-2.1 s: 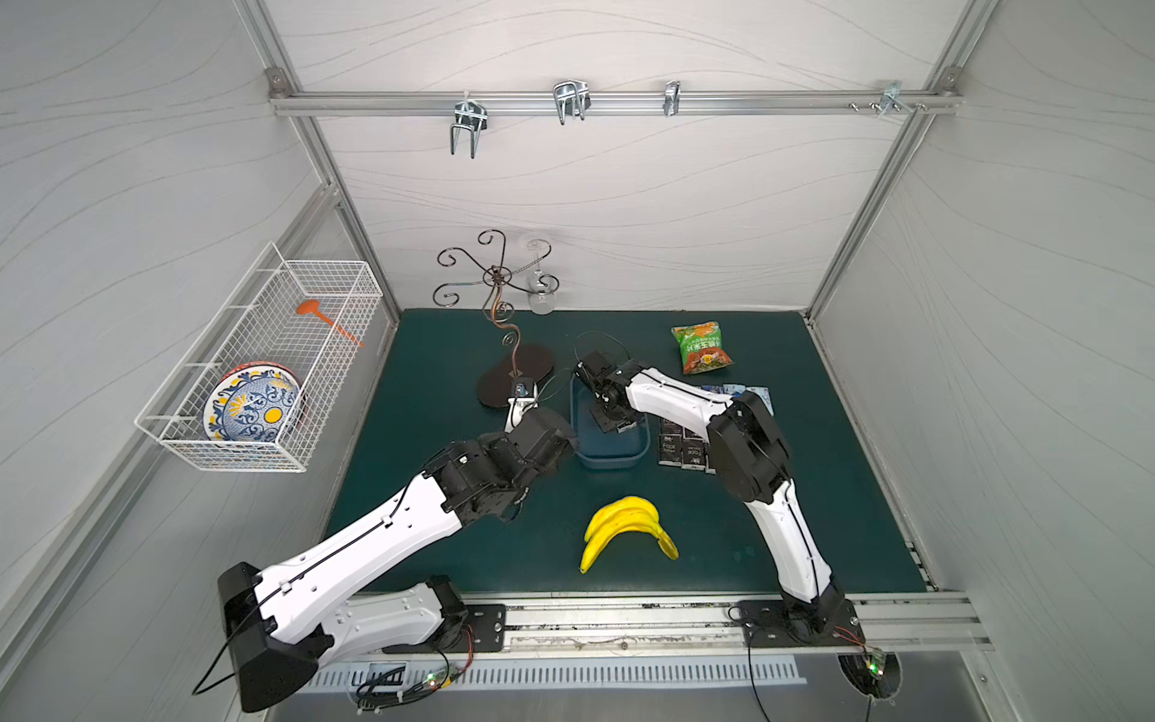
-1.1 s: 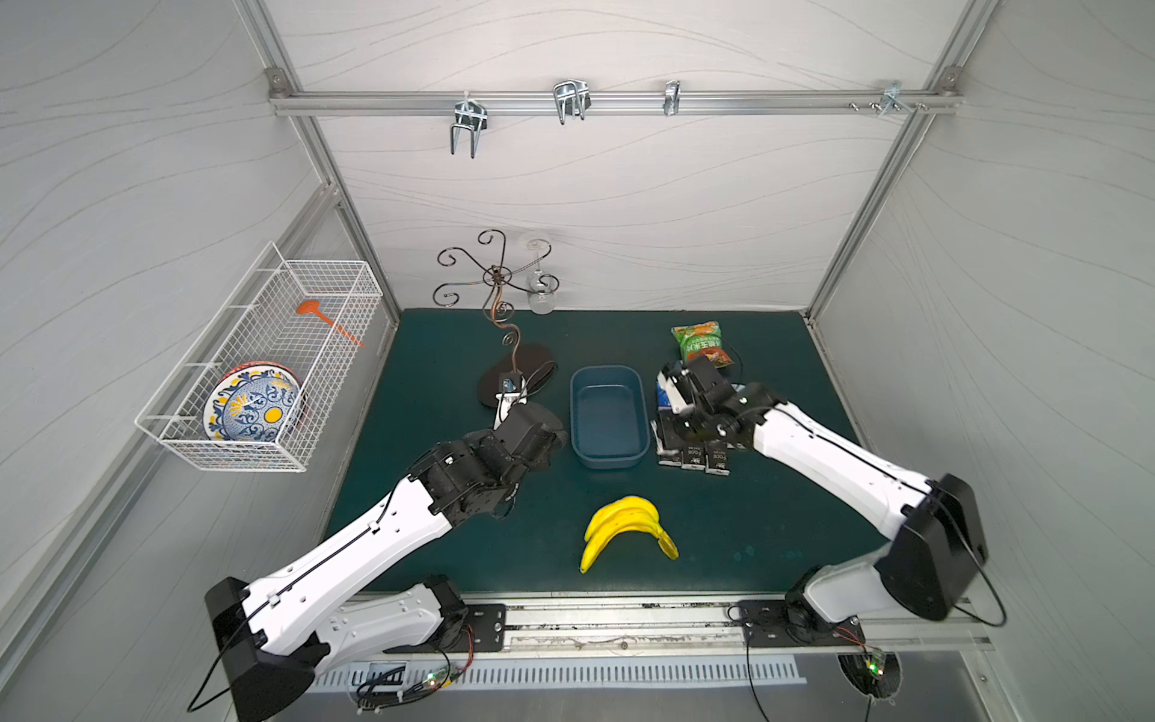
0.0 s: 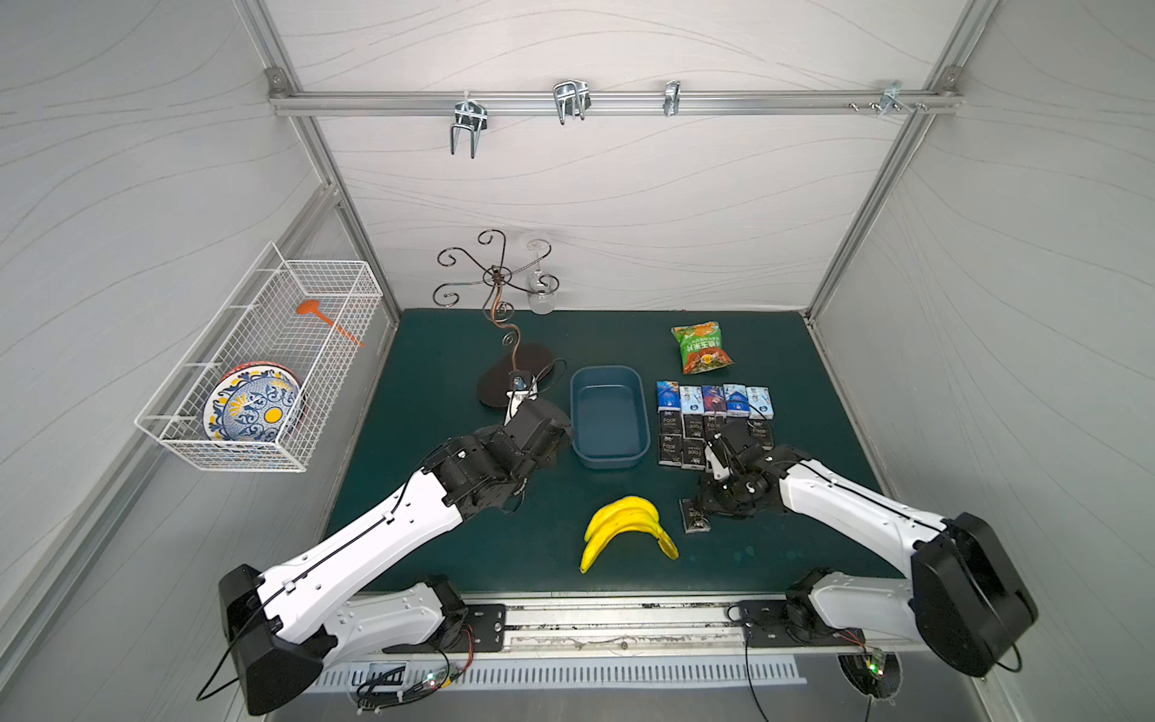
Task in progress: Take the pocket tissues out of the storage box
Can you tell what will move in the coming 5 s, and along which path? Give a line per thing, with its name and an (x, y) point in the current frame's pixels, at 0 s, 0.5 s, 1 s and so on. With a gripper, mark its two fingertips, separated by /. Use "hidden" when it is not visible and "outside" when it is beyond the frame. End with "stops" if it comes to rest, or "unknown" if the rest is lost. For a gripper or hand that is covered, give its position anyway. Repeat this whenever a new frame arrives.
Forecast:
black pocket tissue pack: (695, 516) (704, 510) (727, 492) (750, 470) (747, 466) (741, 462) stops
blue plastic storage box: (610, 417) (610, 417) (610, 417) (610, 417) (610, 417) (610, 417) (610, 417) (610, 417) (610, 417) (606, 417) (578, 434)
right gripper: (697, 507)/(711, 511) (709, 504)/(722, 510) (733, 485)/(745, 493) (754, 460)/(767, 469) (752, 455)/(765, 464) (747, 451)/(759, 460) (745, 446)/(759, 455) (727, 436)/(742, 444) (652, 412)/(668, 417) (637, 421)/(650, 424) (605, 420)/(618, 424)

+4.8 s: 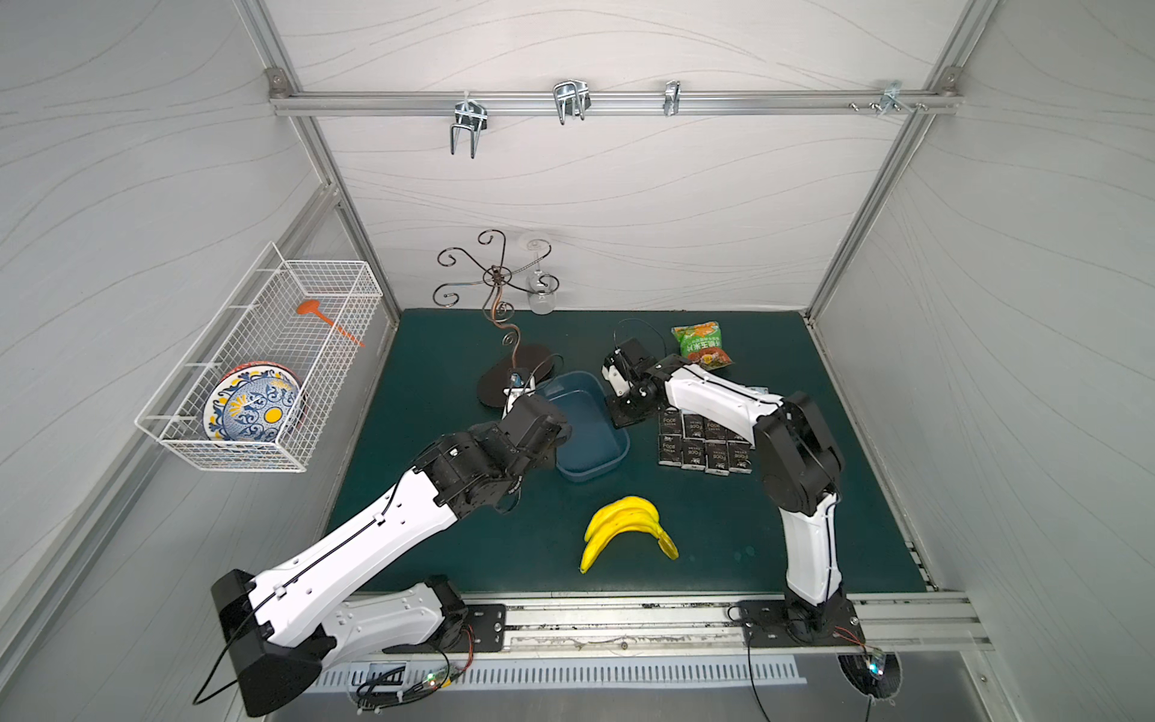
blue plastic storage box: (581, 426) (574, 446) (574, 446) (572, 446) (566, 447) (565, 450) (570, 445) (578, 434) (587, 423) stops
left gripper: (543, 446)/(559, 440) (540, 448)/(556, 442) (536, 448)/(552, 442) (531, 449)/(547, 443) (518, 453)/(534, 448) (519, 453)/(536, 448) (517, 451)/(535, 446) (514, 448)/(533, 442) (510, 445)/(531, 439) (448, 434)/(493, 427) (435, 436)/(492, 431)
right gripper: (614, 421)/(626, 424) (592, 419)/(606, 424) (619, 412)/(635, 419) (619, 478)/(630, 486) (599, 470)/(610, 479) (607, 440)/(619, 446) (625, 419)/(641, 426) (651, 405)/(672, 415) (677, 391)/(703, 403) (733, 413)/(748, 435) (754, 420)/(767, 444)

